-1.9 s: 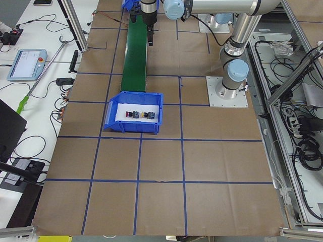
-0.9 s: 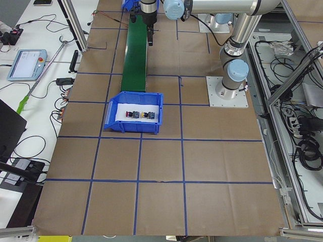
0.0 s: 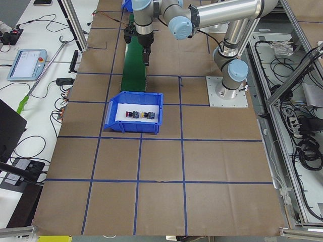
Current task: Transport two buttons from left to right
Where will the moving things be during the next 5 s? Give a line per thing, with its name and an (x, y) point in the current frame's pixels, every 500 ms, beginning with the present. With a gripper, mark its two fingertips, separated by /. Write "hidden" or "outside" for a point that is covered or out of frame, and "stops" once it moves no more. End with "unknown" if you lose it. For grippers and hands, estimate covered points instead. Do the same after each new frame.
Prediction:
yellow push button: (148, 115) (148, 115) (148, 115) (148, 115) (148, 115) (148, 115) (147, 115) (146, 115) (143, 111) (139, 103) (132, 83)
robot's left gripper: (148, 62)/(149, 50) (151, 94)/(152, 80) (151, 108)/(152, 94) (151, 113)/(152, 100) (149, 118)/(150, 106) (148, 122)/(149, 109) (148, 122)/(149, 110) (147, 119)/(148, 114) (144, 115)/(144, 109) (139, 107)/(140, 101) (133, 87)/(133, 82)

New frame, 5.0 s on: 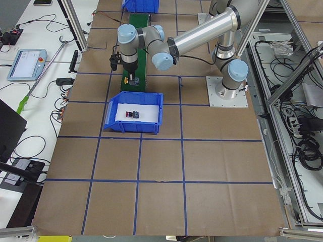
yellow push button: (132, 81) (130, 75) (130, 72) (131, 71) (131, 70) (132, 68) hidden hidden hidden hidden hidden
robot's left gripper: (133, 86)/(133, 80) (130, 76)/(129, 71) (132, 75)/(132, 71) (132, 75)/(132, 70) (130, 73)/(129, 62) (133, 65)/(132, 54) (134, 76)/(133, 64) (135, 96)/(136, 82) (133, 106)/(135, 93) (133, 113)/(135, 100) (134, 119)/(136, 107)

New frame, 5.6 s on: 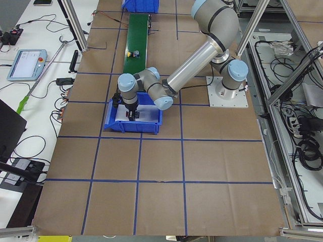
red push button: (133, 115) (130, 114) (130, 106) (132, 96) (132, 87) (133, 78) (133, 69) (133, 74) (133, 76) (133, 75) (133, 74)
robot's left gripper: (134, 120)/(135, 109) (132, 117)/(133, 112) (132, 109)/(133, 103) (135, 99)/(136, 93) (133, 82)/(133, 77) (135, 68)/(135, 64) (135, 72)/(135, 67) (135, 79)/(135, 74) (135, 80)/(135, 76) (131, 80)/(131, 70) (135, 67)/(135, 56)
robot's right gripper: outside outside outside outside outside outside outside outside (157, 1)/outside (153, 5)/outside (148, 9)/(150, 3)

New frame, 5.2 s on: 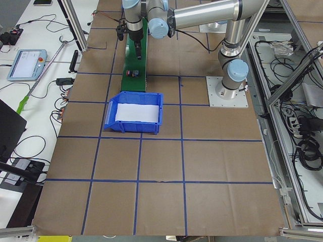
red push button: (133, 73) (133, 71) (133, 69) (133, 66) (134, 64) (134, 61) (134, 59) (134, 57) (134, 55) (134, 53) (135, 51)
robot's left gripper: (139, 60)/(138, 49) (148, 47)/(147, 37) (150, 45)/(149, 35) stops
robot's right gripper: (146, 12)/(147, 6) (140, 21)/(141, 15) (136, 24)/(137, 18) (136, 27)/(138, 21) (138, 27)/(139, 23) (138, 18)/(138, 15) outside outside outside (150, 2)/outside (151, 3)/(151, 0)

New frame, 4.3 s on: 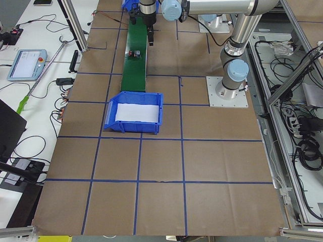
red push button: (134, 53) (134, 52) (135, 50) (135, 48) (135, 45) (135, 43) (136, 41) (136, 39) (136, 37) (136, 35) (136, 33)
robot's right gripper: outside (151, 3)/(151, 0) (151, 3)/outside outside outside outside (142, 3)/outside (143, 5)/outside (143, 7)/(145, 1) (144, 9)/(145, 3) (143, 12)/(144, 6)

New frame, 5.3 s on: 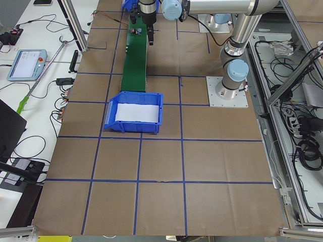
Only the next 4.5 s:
red push button: (136, 31) (136, 30) (136, 28) (136, 26) (136, 24) (136, 23) hidden hidden hidden hidden
robot's right gripper: (140, 16)/(141, 10) (138, 20)/(140, 15) (139, 22)/(140, 16) (139, 24)/(140, 18) (139, 27)/(141, 22) (138, 22)/(139, 19) (134, 3)/outside outside outside outside

